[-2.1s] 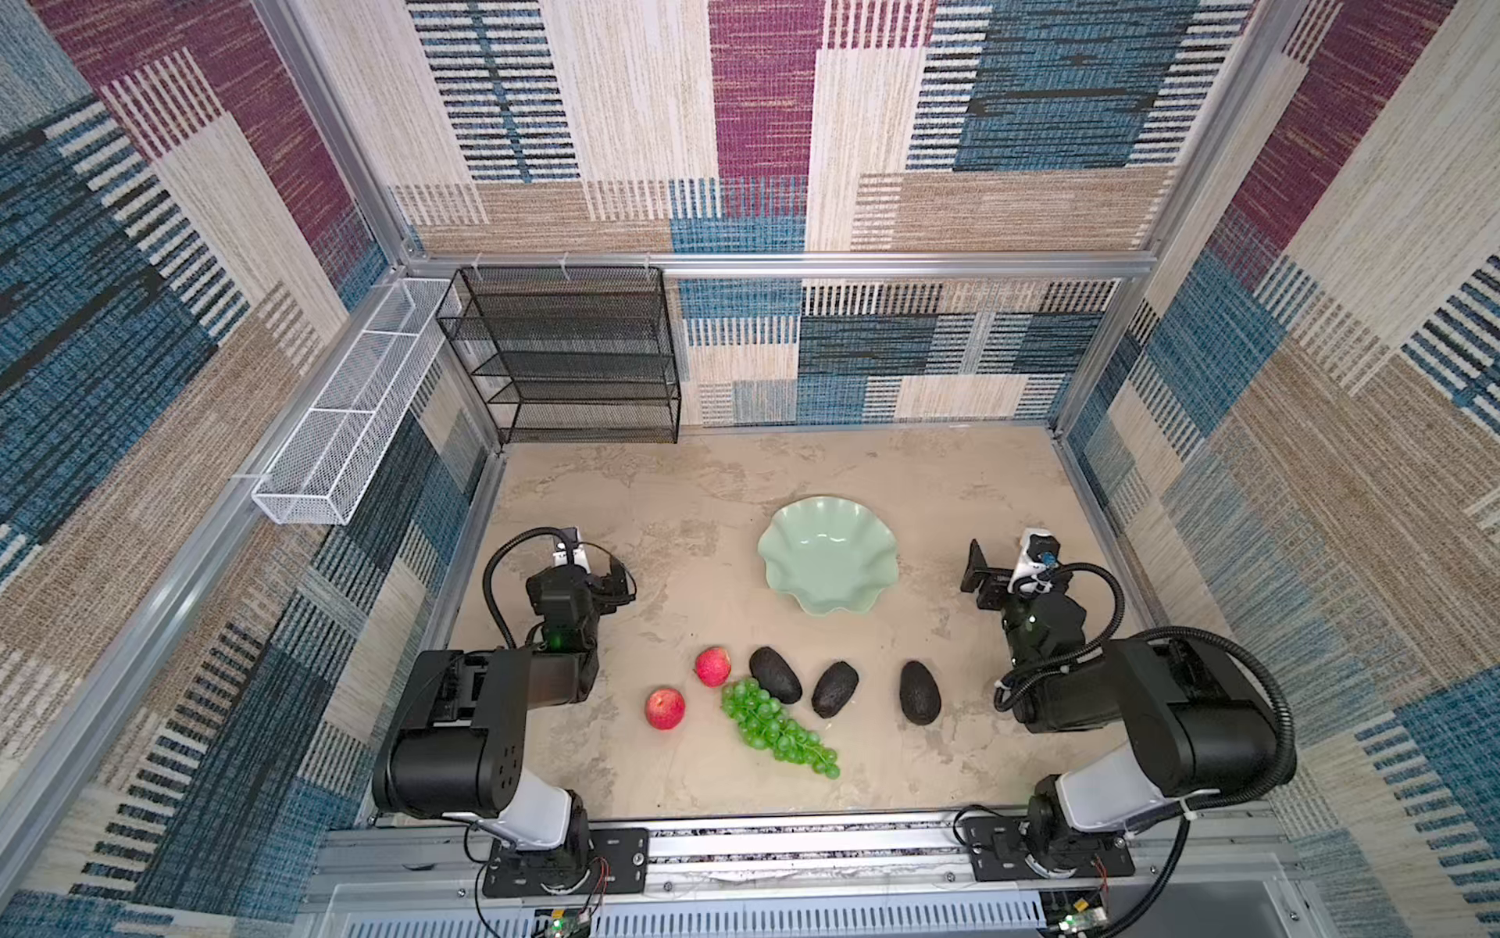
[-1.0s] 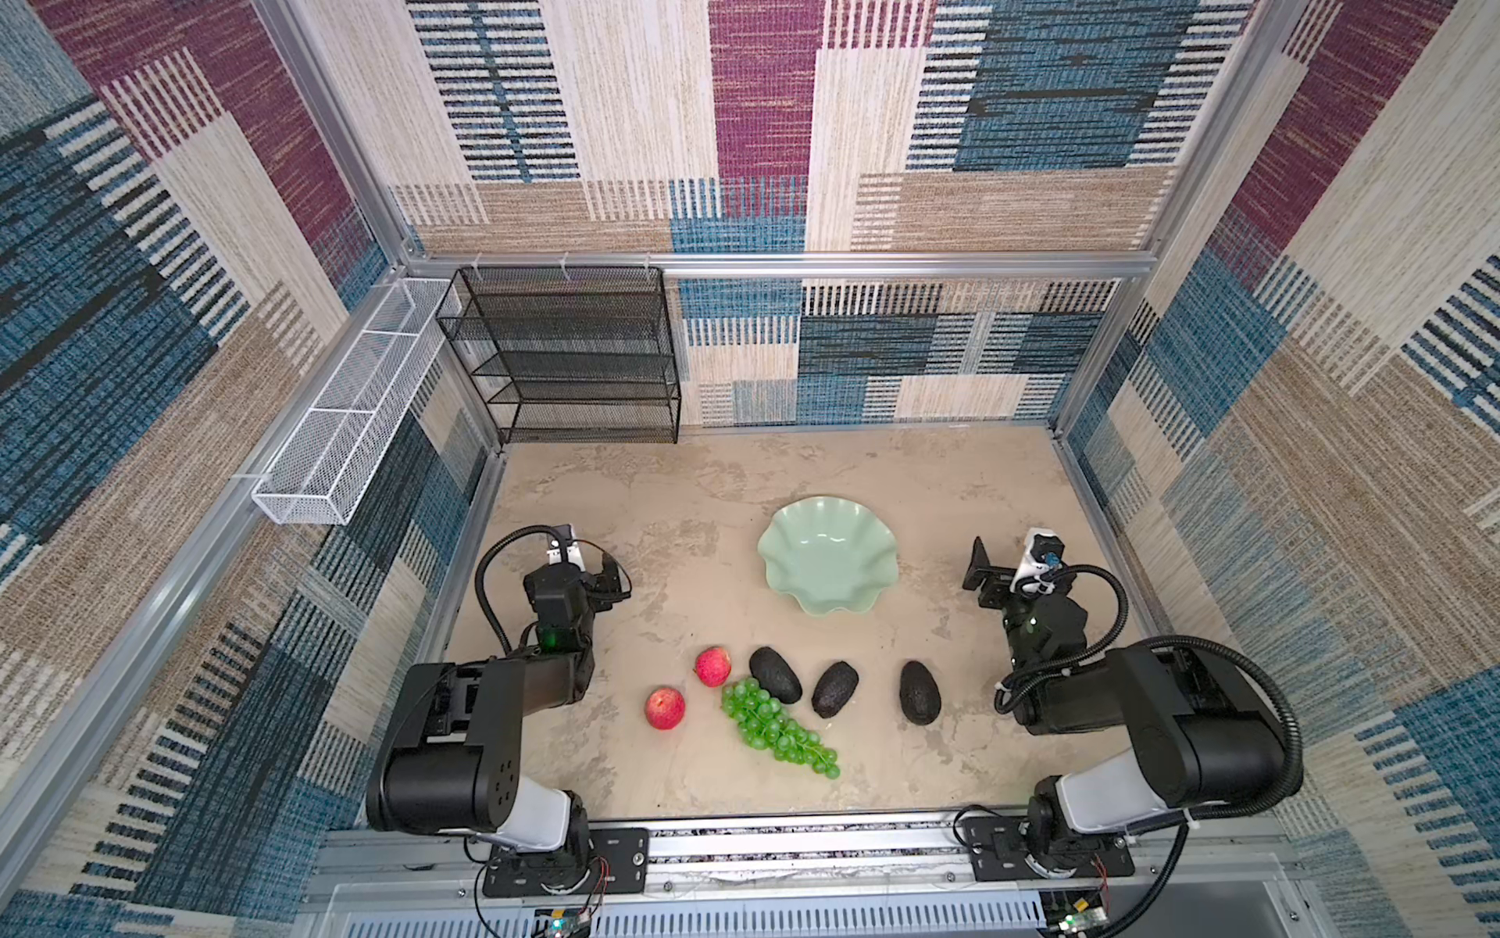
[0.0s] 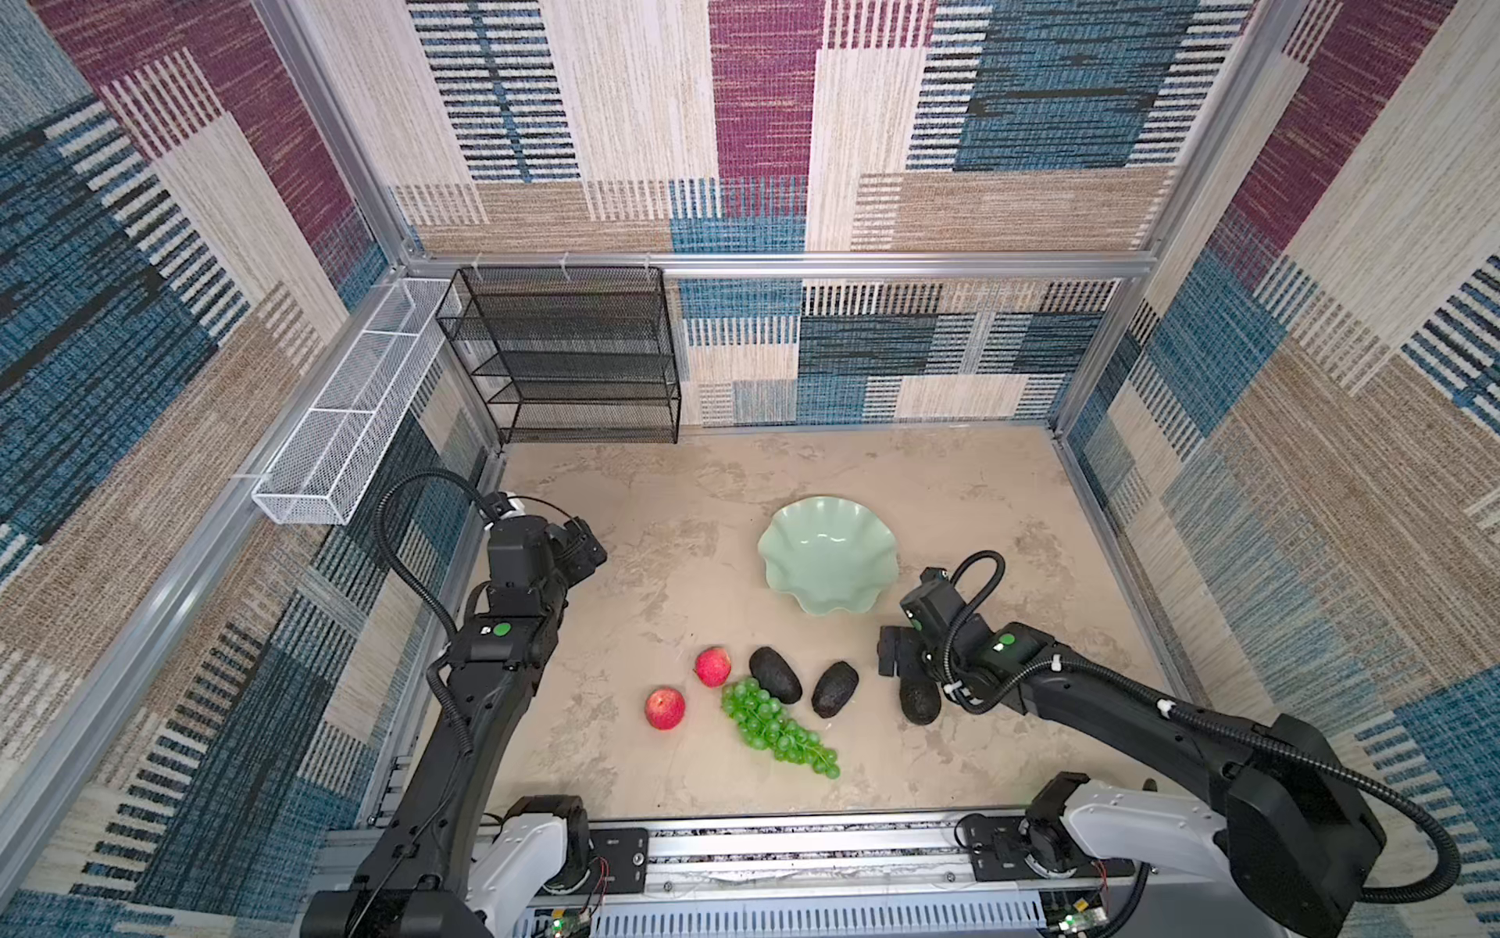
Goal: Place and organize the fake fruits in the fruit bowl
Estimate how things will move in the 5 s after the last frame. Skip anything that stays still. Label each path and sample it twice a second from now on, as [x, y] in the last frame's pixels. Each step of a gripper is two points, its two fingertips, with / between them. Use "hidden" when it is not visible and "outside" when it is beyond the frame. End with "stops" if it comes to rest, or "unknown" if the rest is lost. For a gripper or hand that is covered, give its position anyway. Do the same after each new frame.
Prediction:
dark avocado: [919, 692] [905, 663] [861, 593] [802, 558] [800, 560] [802, 560] [802, 560] [802, 560] [801, 563] stops
red apple: [666, 706] [666, 706] [666, 706] [666, 706] [666, 706] [663, 703] [697, 663] [787, 566] [827, 538] stops
robot's left gripper: [535, 556]/[585, 525] [542, 562]/[591, 530] [546, 572]/[593, 539] [585, 629]/[629, 601] [631, 672]/[677, 652] [634, 715]/[682, 701] [654, 669]/[684, 662] [777, 541]/[806, 543] [816, 540]/[842, 544] [807, 542]/[844, 547] [724, 495]/[766, 490]
robot's right gripper: [880, 648]/[938, 652] [893, 664]/[926, 670] [829, 560]/[861, 560] [786, 549]/[813, 547] [778, 542]/[826, 540] [798, 499]/[850, 498] [815, 513]/[868, 513] [870, 556]/[922, 566] [883, 582]/[934, 595] [846, 620]/[898, 625] [817, 671]/[847, 671]

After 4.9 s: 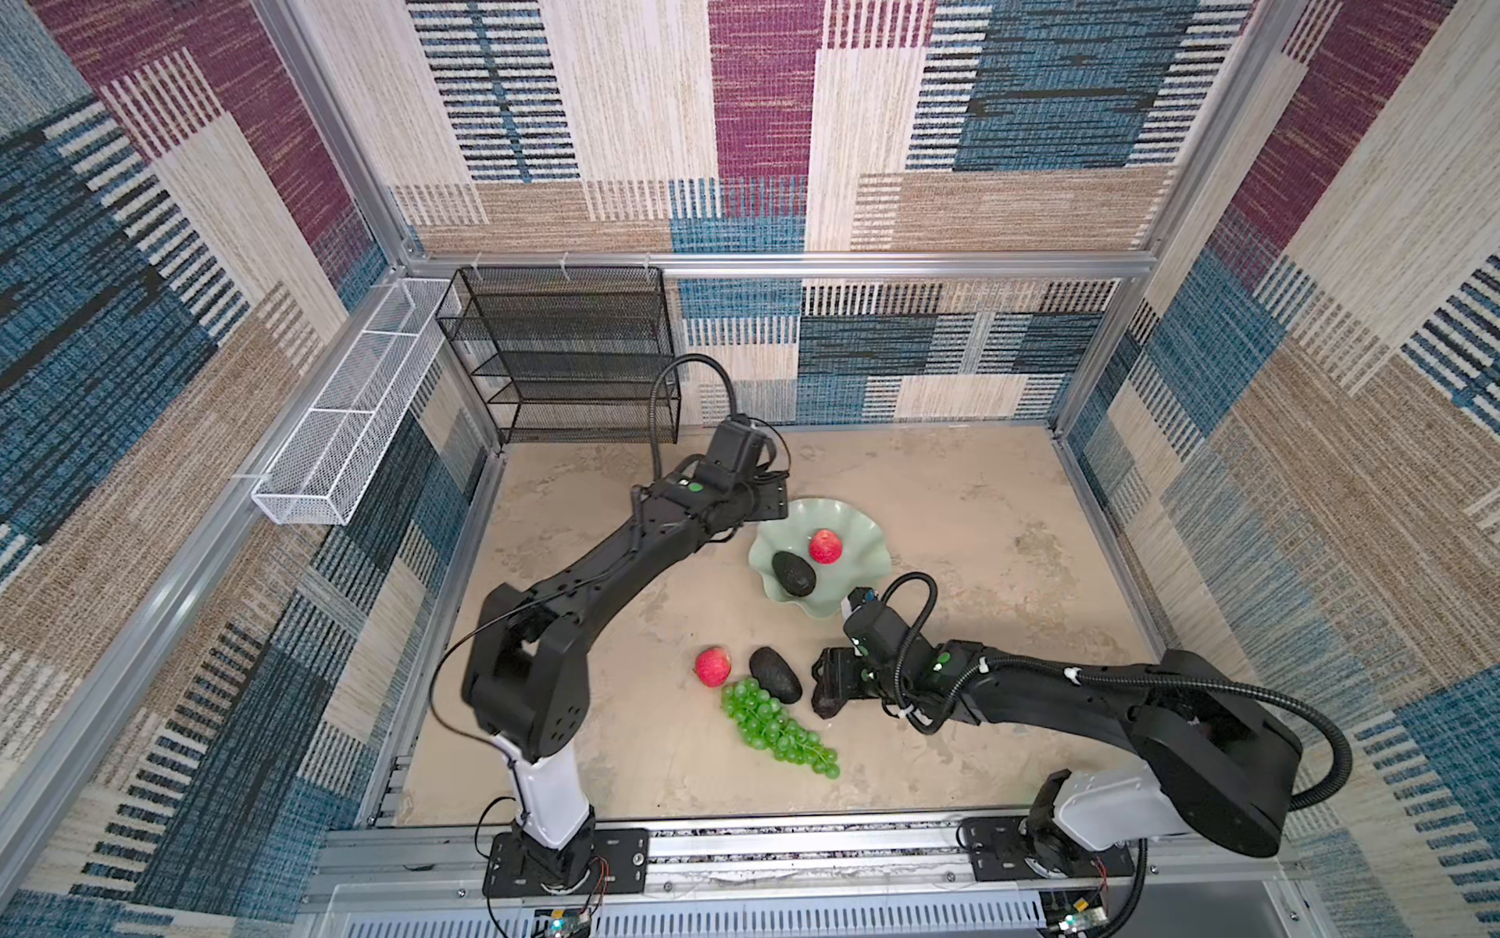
dark avocado: [832, 687] [860, 643] [846, 562] stops
red apple: [712, 666] [712, 666] [712, 666] [712, 666] [711, 670] [720, 650] [806, 567] [825, 584] [819, 586] stops
robot's left gripper: [745, 496]/[786, 493] [650, 564]/[690, 548] [645, 626]/[683, 608] [663, 646]/[700, 628] [690, 661]/[724, 649] [708, 639]/[733, 631] [798, 554]/[822, 552] [817, 571]/[841, 570] [808, 552]/[850, 549] [661, 539]/[705, 522] [585, 595]/[628, 567]
robot's right gripper: [814, 671]/[852, 670] [851, 616]/[878, 620] [843, 519]/[868, 522] [830, 545]/[862, 549] [843, 495]/[891, 501] [862, 501]/[913, 508] [893, 511]/[945, 522] [895, 530]/[946, 542] [886, 537]/[935, 543] [785, 620]/[825, 600] [756, 665]/[787, 646]

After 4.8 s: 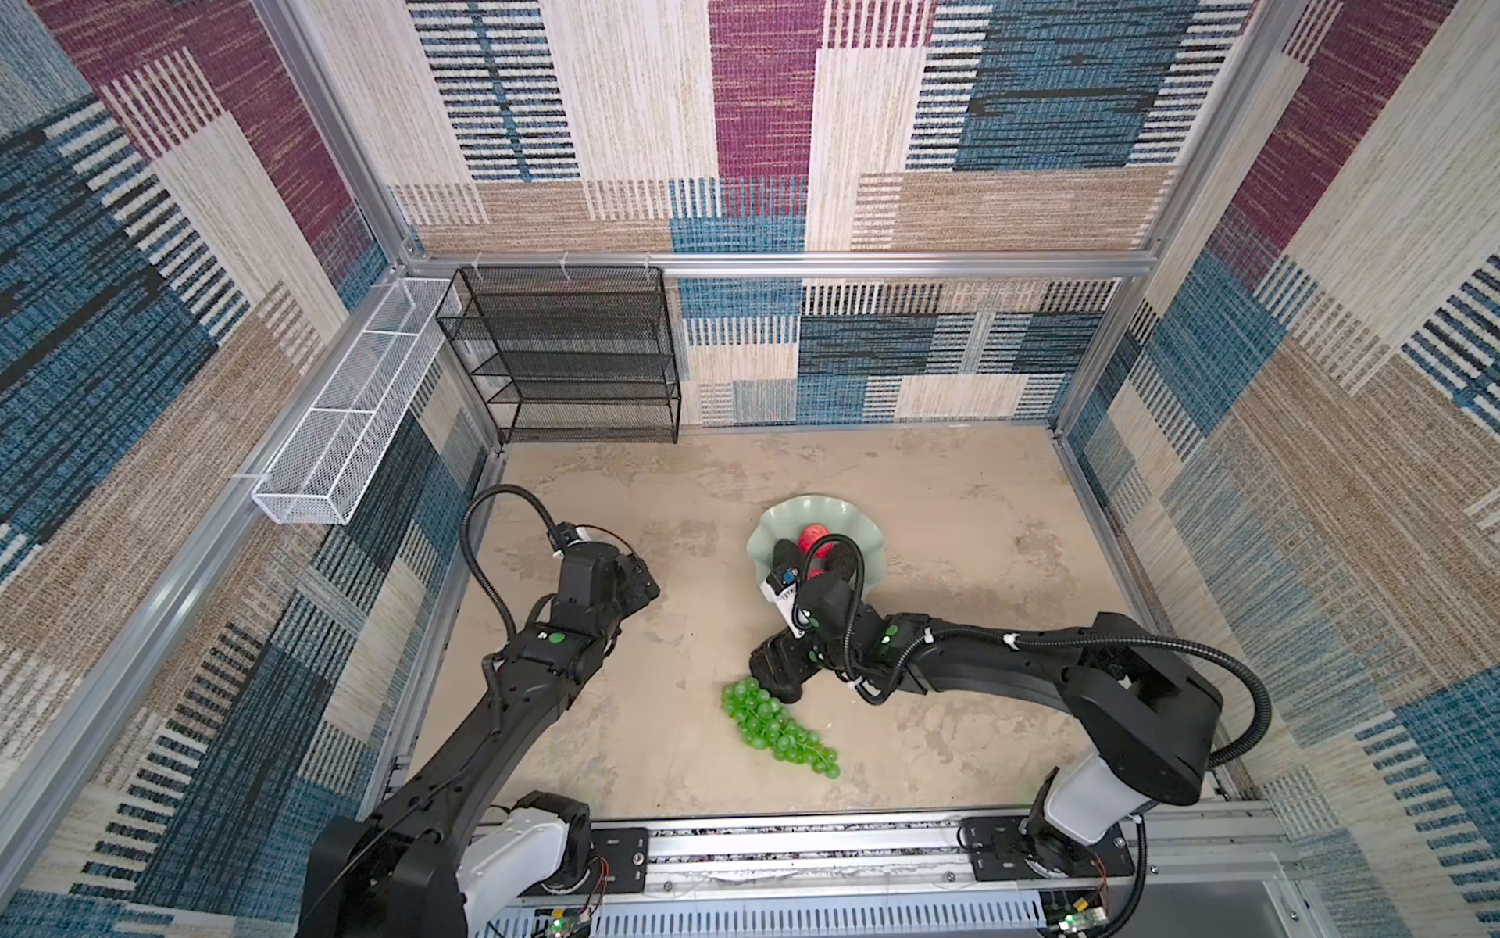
dark avocado: [776, 675] [797, 680] [830, 573] [835, 524] stops
bunch of green grapes: [776, 727] [776, 727] [776, 727] [776, 727] [776, 727] [776, 727] [778, 715] [788, 658] [798, 606] [803, 575] [808, 543]
robot's left gripper: [600, 589]/[644, 564] [585, 598]/[628, 570] [597, 593]/[639, 565] [595, 592]/[637, 564] [595, 593]/[636, 566] [593, 596]/[634, 568] [588, 595]/[629, 567] [599, 580]/[640, 556] [620, 560]/[659, 543] stops
robot's right gripper: [755, 656]/[788, 634] [771, 662]/[794, 649] [834, 552]/[862, 545] [820, 500]/[844, 488] [807, 500]/[843, 479] [784, 624]/[821, 583] [744, 729]/[765, 677] [742, 704]/[750, 688] [800, 564]/[811, 555] [816, 502]/[830, 495] [785, 521]/[817, 501]

